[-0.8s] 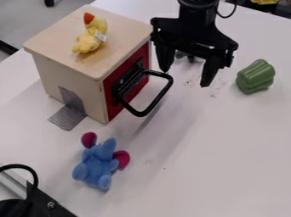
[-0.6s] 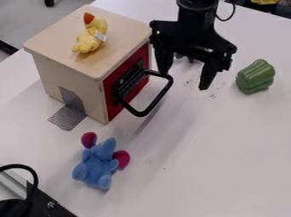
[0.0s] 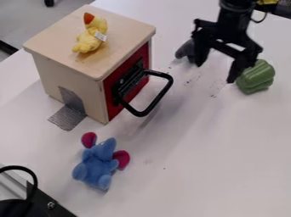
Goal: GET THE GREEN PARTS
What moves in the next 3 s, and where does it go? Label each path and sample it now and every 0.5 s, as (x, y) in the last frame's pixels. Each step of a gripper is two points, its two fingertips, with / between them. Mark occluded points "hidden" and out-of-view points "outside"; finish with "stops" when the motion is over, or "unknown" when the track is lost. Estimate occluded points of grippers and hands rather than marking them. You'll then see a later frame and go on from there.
green toy pepper: (256, 77) (256, 77) (256, 77) (256, 80) (251, 74) (210, 113) (187, 144)
black robot gripper: (199, 66)/(230, 82) (225, 61)/(253, 77) (237, 71)/(264, 87) (237, 82)/(259, 97) (231, 78)/(257, 92) (190, 118)/(219, 133) (165, 148)/(195, 165)

